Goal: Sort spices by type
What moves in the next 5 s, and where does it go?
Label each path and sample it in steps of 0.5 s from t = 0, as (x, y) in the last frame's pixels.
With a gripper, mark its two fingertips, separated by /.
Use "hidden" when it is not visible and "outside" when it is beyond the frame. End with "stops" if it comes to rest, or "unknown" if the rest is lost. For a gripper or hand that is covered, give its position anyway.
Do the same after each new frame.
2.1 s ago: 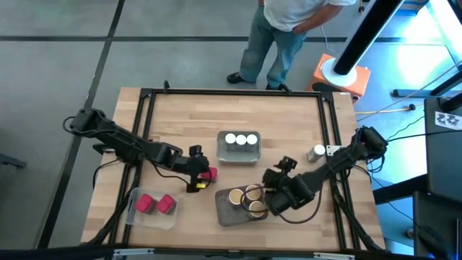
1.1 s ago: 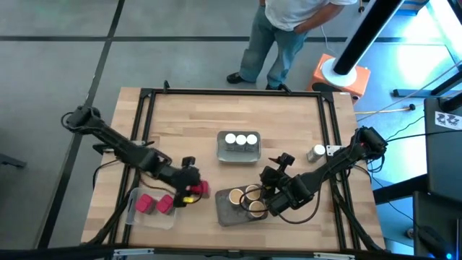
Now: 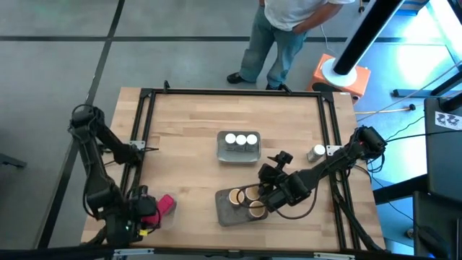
robot's left gripper: (154, 212)/(153, 223) (157, 210)/(156, 221) (157, 209)/(157, 221) (157, 207)/(156, 223) (178, 189)/(176, 205) (195, 169)/(193, 185) (206, 153)/(206, 168) (210, 143)/(211, 157) stops
robot's right gripper: (259, 173)/(268, 158) (258, 172)/(267, 158) (257, 173)/(267, 158) (258, 174)/(267, 159) (267, 171)/(276, 156) (293, 152)/(305, 138) (308, 139)/(321, 129) (313, 143)/(329, 132) (311, 146)/(327, 137) (309, 152)/(325, 145) (307, 157)/(322, 151)

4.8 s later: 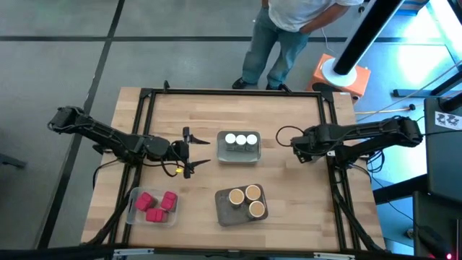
white-lidded spice jar: (313, 154) (308, 155) (308, 155) (301, 152) (274, 145) (253, 149) (247, 151) (248, 152) hidden hidden hidden
robot's right gripper: (309, 155)/(324, 148) (303, 157)/(315, 152) (303, 155)/(313, 151) (299, 153)/(307, 148) (277, 143)/(284, 137) (257, 151)/(260, 142) (247, 154)/(248, 144) (250, 156)/(251, 146) stops

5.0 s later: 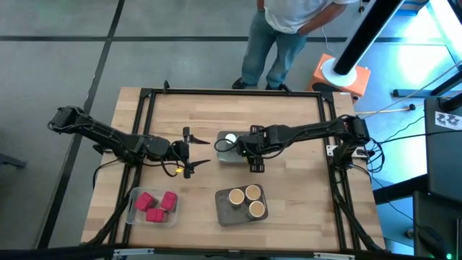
robot's left gripper: (210, 144)/(211, 160) (210, 146)/(211, 159) (208, 144)/(208, 147) (198, 143)/(198, 144) (193, 143)/(193, 144) (189, 142)/(189, 142) (182, 136)/(182, 137) stops
robot's right gripper: (251, 158)/(251, 145) (258, 157)/(259, 145) (270, 150)/(271, 146) (278, 147)/(278, 147) (284, 147)/(284, 147) (286, 149)/(286, 149) (289, 149)/(289, 149) stops

